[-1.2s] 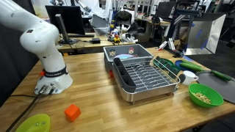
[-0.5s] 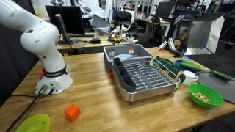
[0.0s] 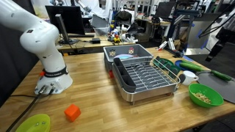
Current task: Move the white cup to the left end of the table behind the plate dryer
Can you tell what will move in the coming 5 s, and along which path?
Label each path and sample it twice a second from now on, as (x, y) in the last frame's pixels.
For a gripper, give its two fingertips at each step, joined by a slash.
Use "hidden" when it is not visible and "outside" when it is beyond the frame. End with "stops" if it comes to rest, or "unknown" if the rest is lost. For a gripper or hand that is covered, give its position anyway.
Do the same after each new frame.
white cup with handle: (189, 78) (189, 78) (189, 78) (189, 78) (189, 78) (188, 77) (187, 75) (189, 72) (191, 67) (194, 63) (190, 73)
gripper: (211, 55)/(207, 61) (204, 58)/(202, 63) (206, 61)/(203, 66) (204, 71)/(201, 77) (200, 74)/(199, 80) (196, 76)/(195, 80) (197, 78)/(196, 79) (197, 78)/(197, 79) (202, 72)/(202, 73) (207, 66)/(208, 67) (203, 77)/(204, 78)

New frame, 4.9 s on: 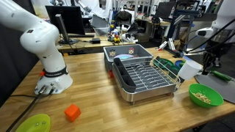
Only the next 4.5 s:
white cup with handle: (190, 70) (189, 80) (189, 81) (192, 94) (184, 99) (180, 102) (177, 104) (175, 106) stops
gripper: (203, 72)/(204, 73) (203, 82)/(204, 83) (203, 83)/(204, 84) (207, 95)/(208, 96) (197, 96)/(199, 97) (187, 100)/(188, 102) (183, 100)/(187, 105) (182, 94)/(189, 105) (194, 91)/(199, 103) (209, 86)/(212, 96)

